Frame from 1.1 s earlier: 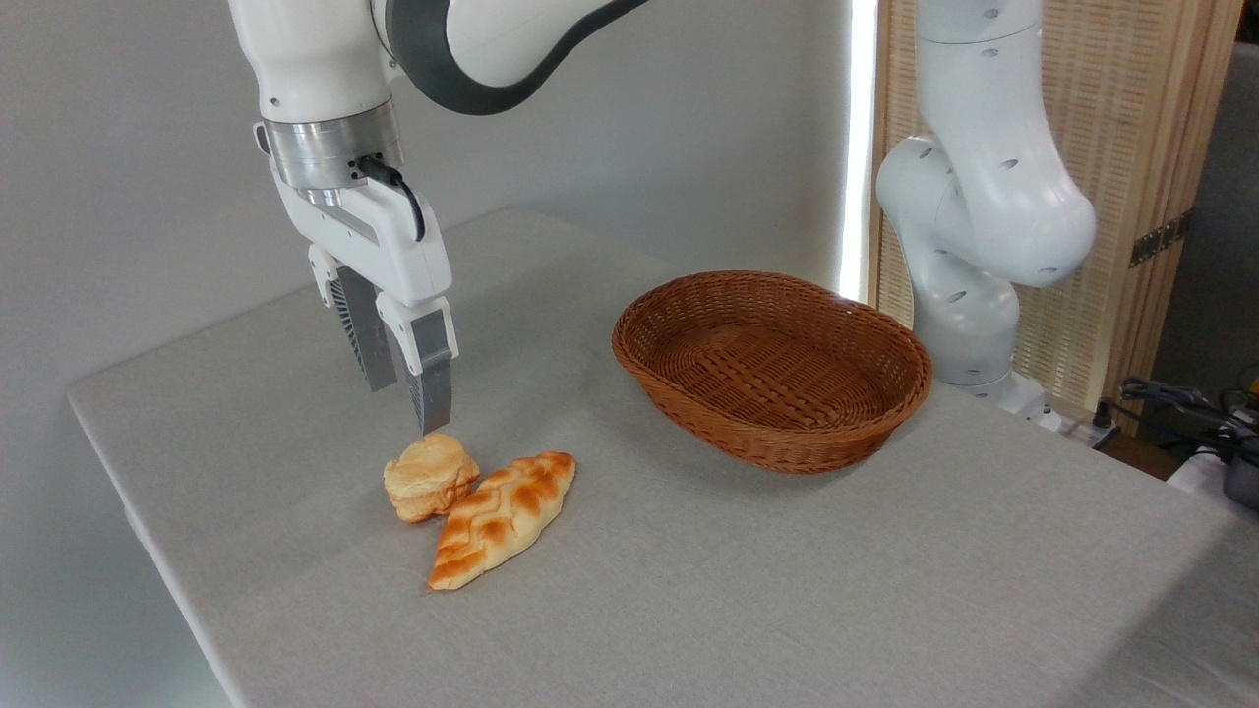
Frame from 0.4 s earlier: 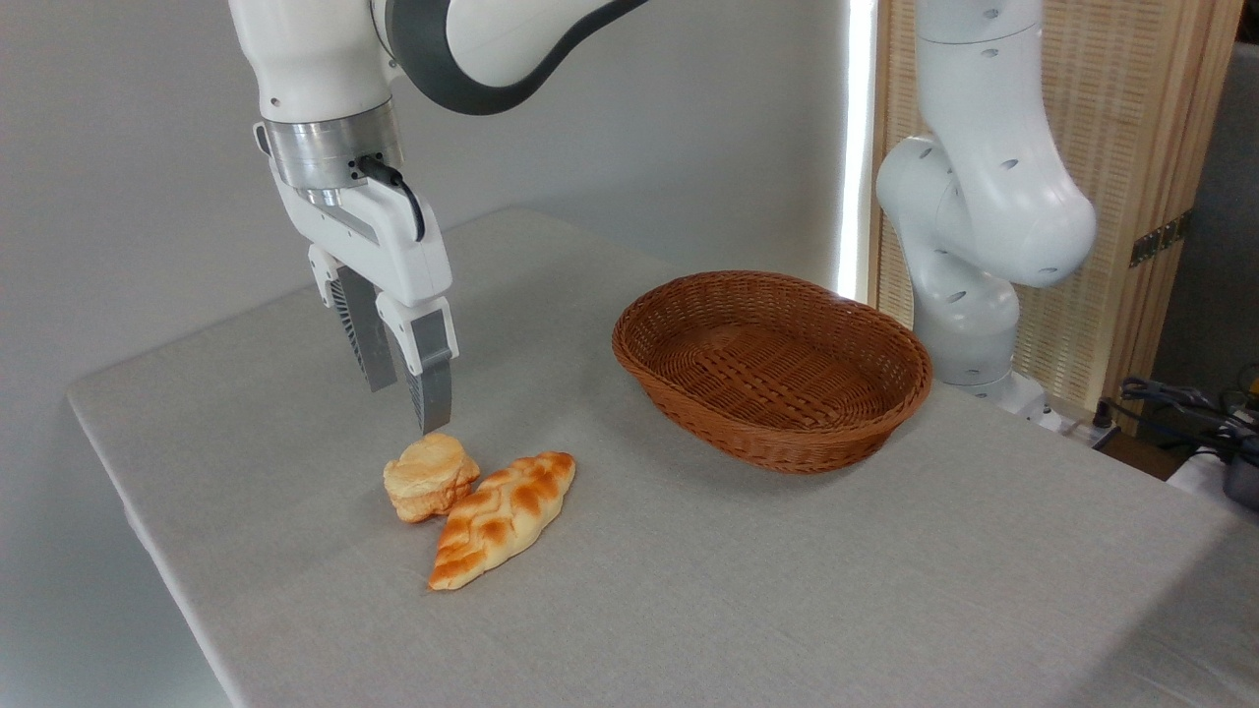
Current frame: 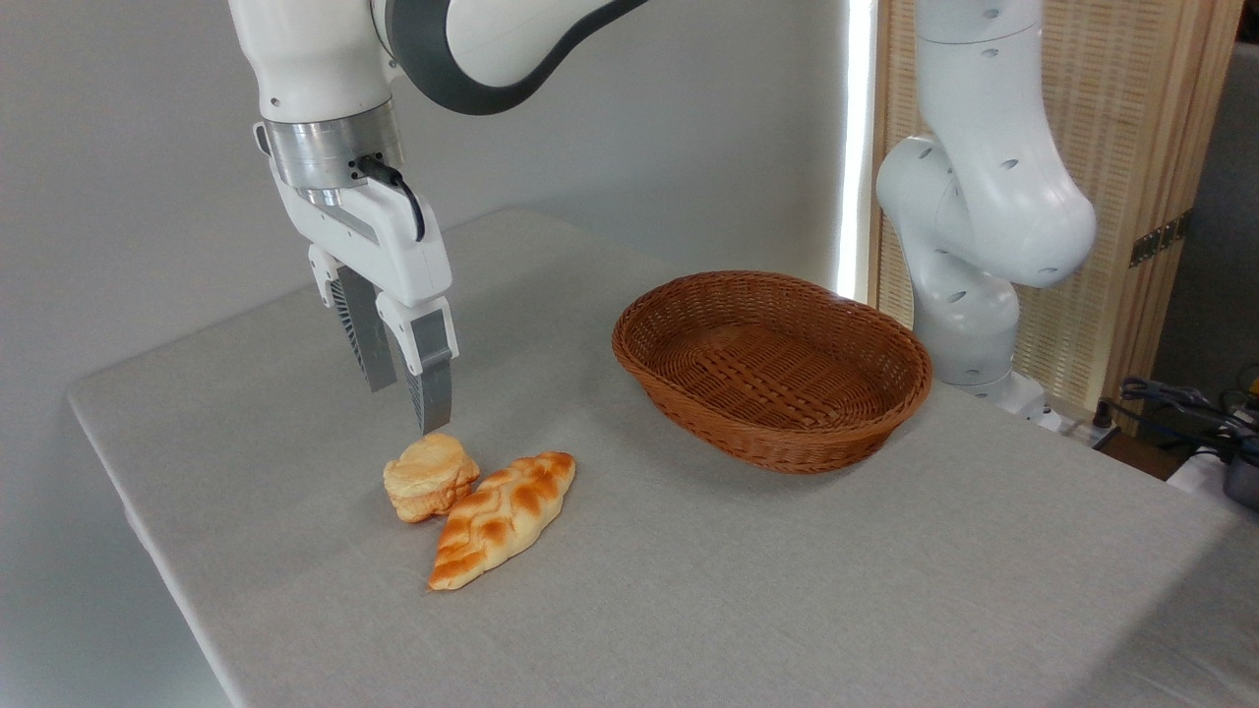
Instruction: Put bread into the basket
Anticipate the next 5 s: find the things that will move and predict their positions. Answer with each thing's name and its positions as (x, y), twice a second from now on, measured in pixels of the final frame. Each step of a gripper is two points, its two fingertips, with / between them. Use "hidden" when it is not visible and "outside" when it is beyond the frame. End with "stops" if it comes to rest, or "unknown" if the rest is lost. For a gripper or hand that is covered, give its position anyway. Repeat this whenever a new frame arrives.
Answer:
round bread bun: (431, 478) (431, 478) (431, 478) (431, 478) (431, 478) (431, 478) (431, 480) (430, 481) (428, 479) (427, 478) (433, 409)
robot gripper: (382, 385)/(435, 427) (382, 385)/(435, 427) (388, 387)/(440, 428) (396, 388)/(447, 430) (393, 401)/(440, 445) (390, 433)/(430, 478) (398, 447)/(436, 489) (400, 458)/(436, 498) (402, 462)/(433, 495) (405, 468)/(431, 490) (407, 397)/(435, 421)

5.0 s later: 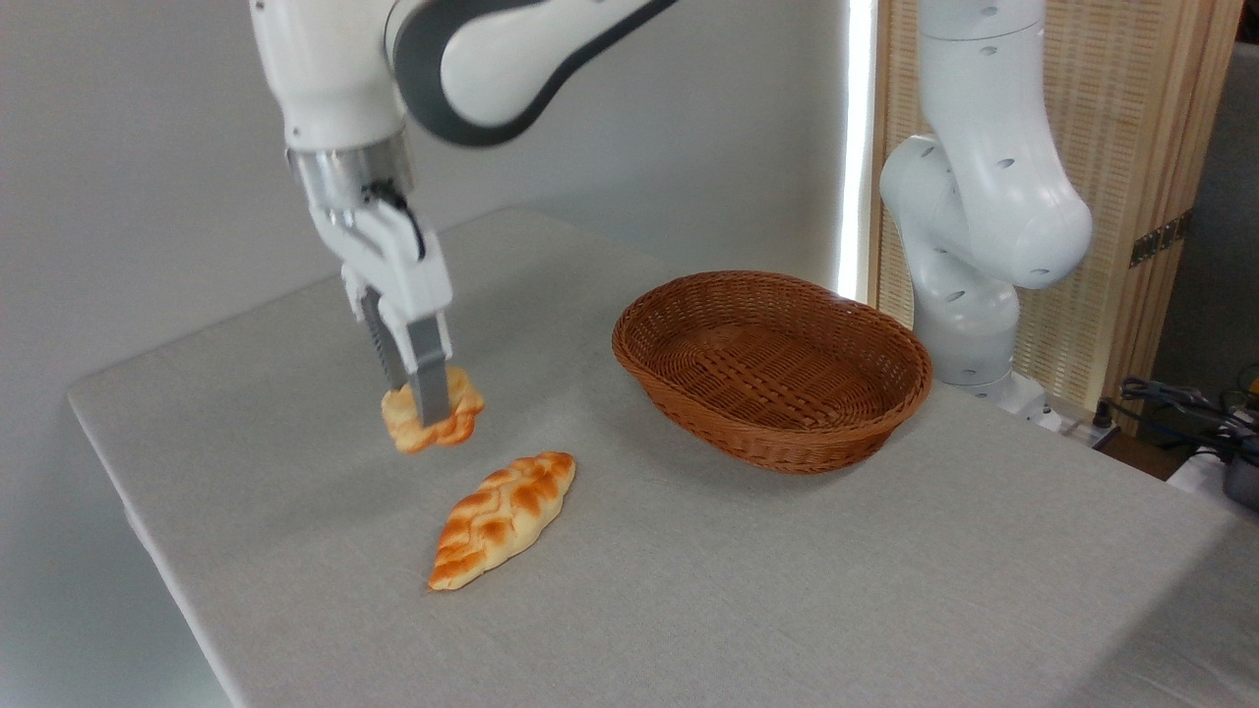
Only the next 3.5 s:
round bread bun: (433, 409) (506, 311) (580, 313) (654, 315) (708, 323) (716, 338) (706, 346) (706, 346)
robot gripper: (407, 397)/(435, 421) (480, 297)/(513, 319) (554, 302)/(589, 322) (628, 308)/(665, 325) (669, 313)/(713, 331) (639, 308)/(694, 334) (563, 301)/(620, 336) (506, 311)/(563, 346)

